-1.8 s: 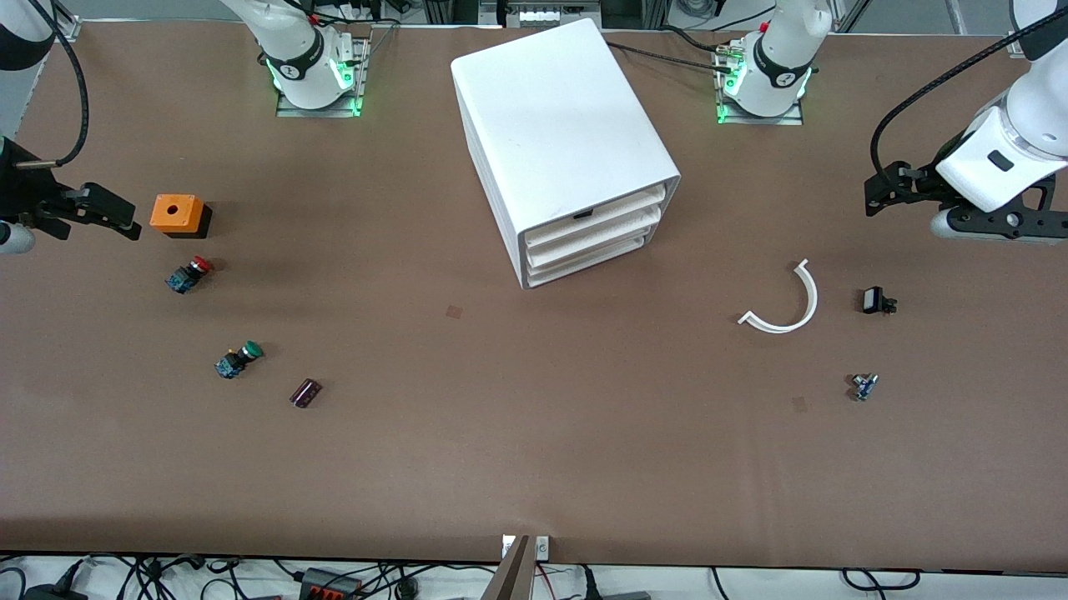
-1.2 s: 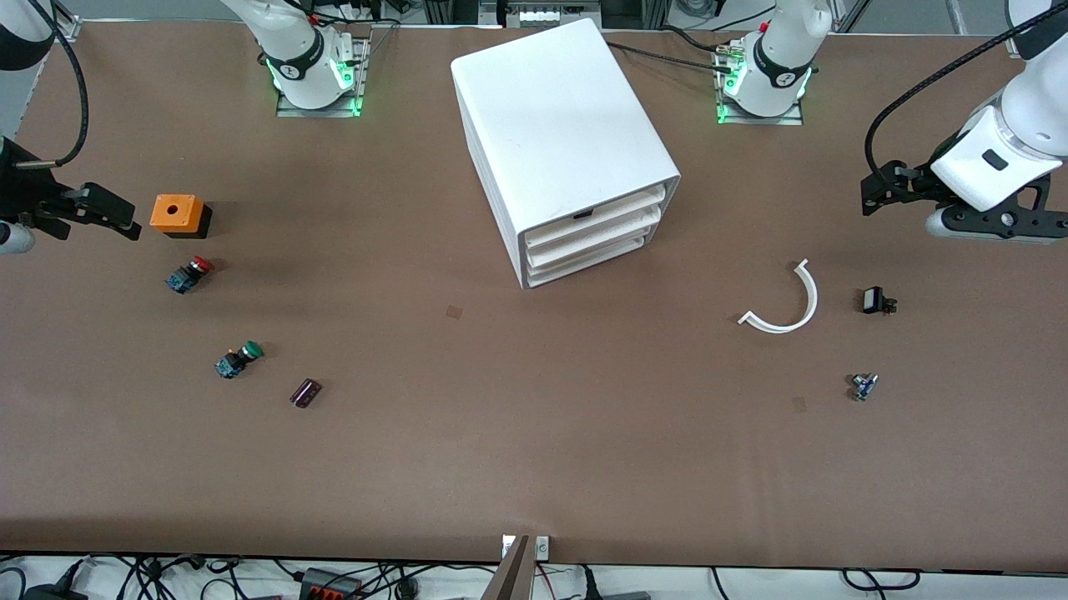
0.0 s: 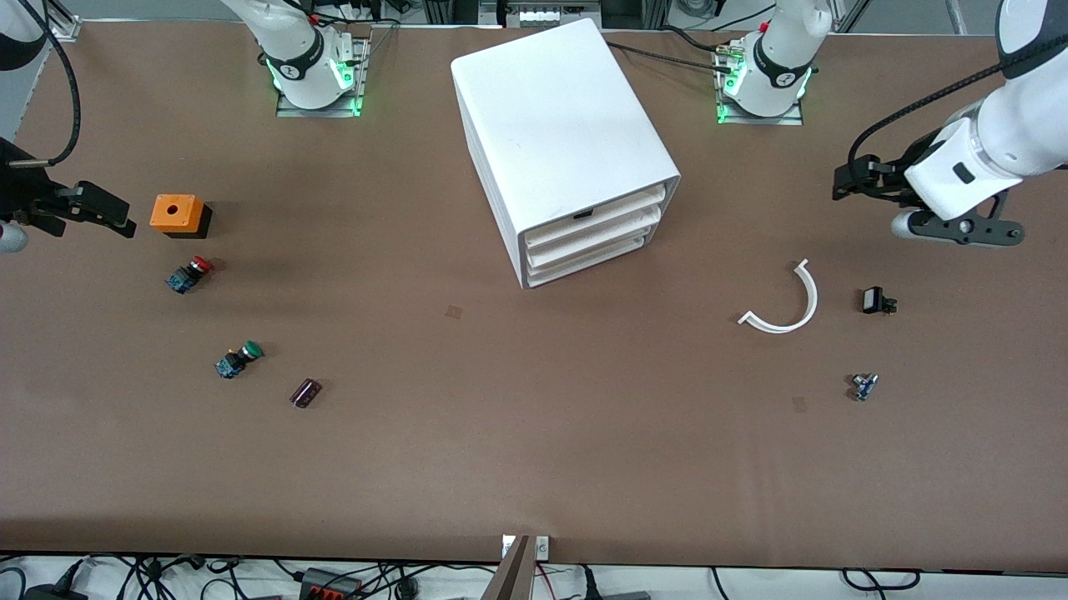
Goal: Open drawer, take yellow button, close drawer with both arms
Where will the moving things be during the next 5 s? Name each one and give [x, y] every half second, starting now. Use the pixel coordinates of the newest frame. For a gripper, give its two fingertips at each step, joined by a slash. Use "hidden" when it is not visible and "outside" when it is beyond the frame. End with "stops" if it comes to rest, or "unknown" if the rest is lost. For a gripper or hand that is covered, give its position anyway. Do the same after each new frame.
white top drawer: [569, 157] [569, 157] [569, 157] [569, 157] [569, 157] [569, 157] [569, 157] [573, 165] [586, 191] [600, 221] [601, 223]
yellow push button: [579, 200] [579, 200] [579, 200] [579, 200] [579, 200] [579, 200] [579, 200] [583, 207] [595, 229] [608, 255] [609, 257]
robot's left gripper: [835, 194]/[896, 201] [774, 174]/[820, 194] [717, 218]/[737, 246] [659, 228]/[669, 249] [635, 206]/[641, 228] [629, 200]/[631, 219] [621, 198]/[620, 208] [623, 206]/[623, 210] [642, 243]/[641, 248] [652, 264]/[652, 270] [676, 265]/[678, 287]
robot's right gripper: [64, 231]/[129, 232] [67, 231]/[132, 232] [72, 228]/[136, 230] [68, 229]/[133, 230] [80, 232]/[145, 231] [77, 235]/[143, 234] [74, 234]/[140, 233] [75, 234]/[142, 233] [99, 241]/[163, 239] [236, 284]/[294, 269] [351, 321]/[411, 298]

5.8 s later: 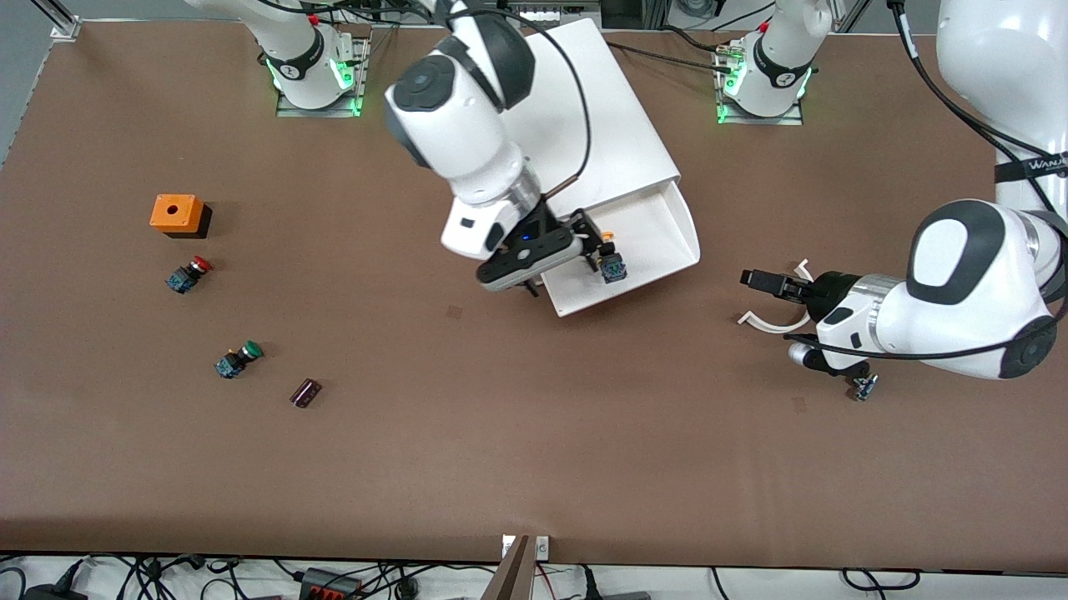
yellow push button: [609, 257] [609, 257] [609, 257] [609, 257] [609, 257] [599, 265] [588, 275] [499, 296] [381, 310] [343, 318] [332, 322]
robot's left gripper: [741, 276]/[780, 287] [792, 301]/[850, 313] [814, 336]/[876, 336] [810, 337]/[870, 334] [810, 337]/[870, 334] [810, 337]/[870, 334] [798, 335]/[857, 331] [755, 337]/[808, 319] [675, 342]/[725, 325] [633, 323]/[681, 307] [610, 299]/[656, 283]
robot's right gripper: [535, 294]/[590, 271] [577, 276]/[627, 252] [593, 269]/[637, 247] [595, 274]/[637, 254] [595, 278]/[633, 260] [603, 280]/[625, 270] [592, 288]/[616, 278] [479, 309]/[505, 305] [361, 328]/[386, 326] [330, 337]/[352, 334] [317, 337]/[337, 334]

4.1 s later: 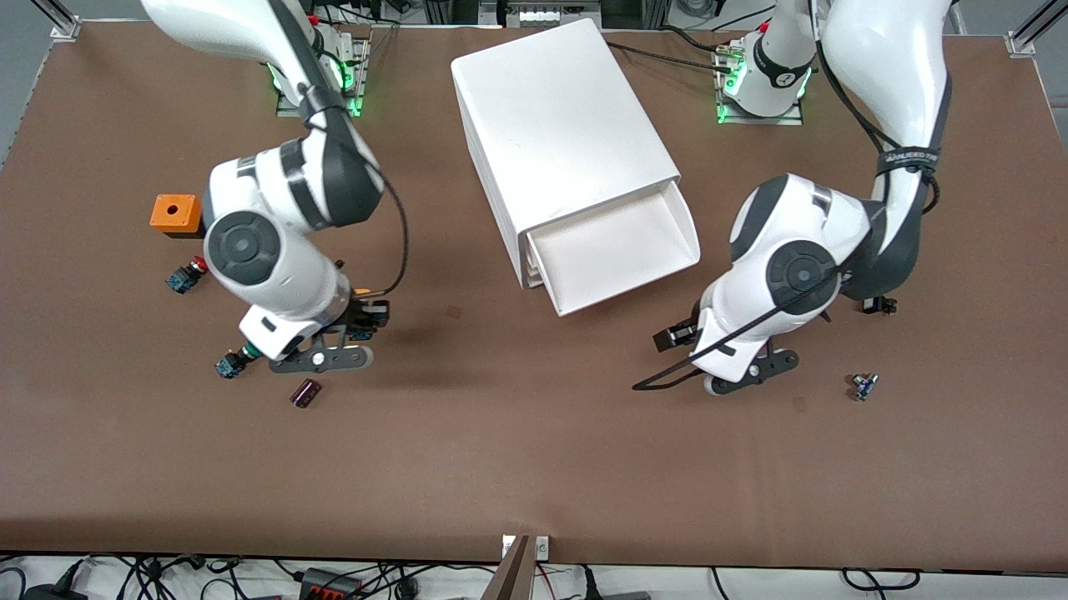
white top drawer: [601, 223] [601, 223] [593, 209] [581, 184] [574, 168] stops
yellow push button: [357, 313] [339, 319] [335, 322] [345, 324] stops
robot's left gripper: [667, 341]/[716, 323] [629, 320]/[677, 304] [606, 293]/[653, 278] [588, 266]/[634, 253] [579, 245]/[625, 232] [579, 242]/[625, 229] [578, 240]/[624, 227] [576, 234]/[622, 222] [582, 243]/[629, 230] [691, 293]/[745, 283] [813, 288]/[874, 287]
robot's right gripper: [348, 329]/[372, 327] [327, 336]/[348, 334] [321, 336]/[341, 333] [333, 336]/[353, 333] [337, 346]/[361, 342] [307, 343]/[355, 336] [235, 331]/[291, 326] [151, 302]/[215, 301] [76, 277]/[141, 282] [8, 251]/[73, 257] [18, 239]/[85, 246]

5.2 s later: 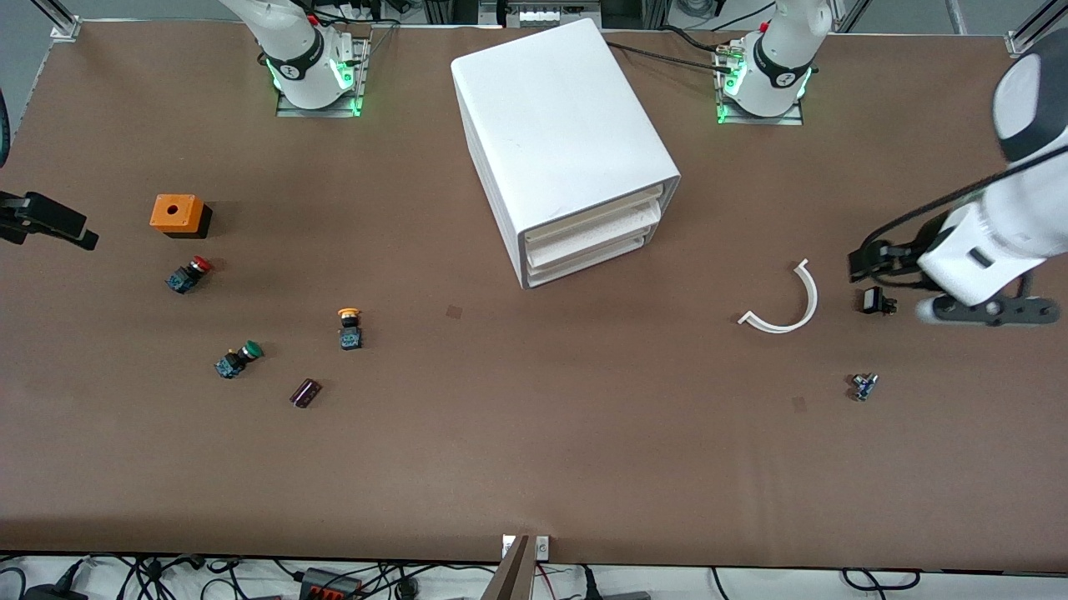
robot's left gripper: [854, 275]/[919, 277] [881, 220]/[950, 224] [874, 223]/[941, 229] [873, 223]/[940, 229] [871, 223]/[938, 229] stops
robot's right gripper: [27, 237]/[93, 243] [39, 228]/[105, 232] [44, 221]/[109, 225] [44, 221]/[109, 225] [49, 222]/[114, 225] [51, 222]/[116, 225] [53, 220]/[118, 223] [59, 214]/[123, 216] [63, 208]/[127, 211] [57, 208]/[122, 211] [50, 212]/[117, 216]

